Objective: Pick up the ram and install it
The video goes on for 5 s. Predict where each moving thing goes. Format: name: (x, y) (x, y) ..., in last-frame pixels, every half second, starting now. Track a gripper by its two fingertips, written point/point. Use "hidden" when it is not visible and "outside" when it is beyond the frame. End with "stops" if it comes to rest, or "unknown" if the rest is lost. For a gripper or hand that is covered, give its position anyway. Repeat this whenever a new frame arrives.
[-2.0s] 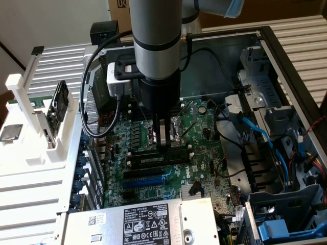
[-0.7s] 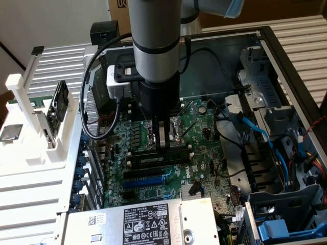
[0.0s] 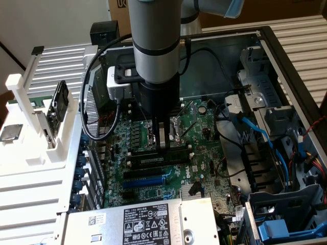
black robot gripper: (161, 154)/(161, 152) (161, 155)/(161, 152) (161, 155)/(161, 153) (161, 155)/(161, 153) (161, 155)/(161, 153) (161, 155)/(161, 153) (161, 155)/(161, 153) (161, 155)/(161, 153) (161, 153)/(161, 151) (161, 150)/(161, 148) (161, 148)/(161, 145)

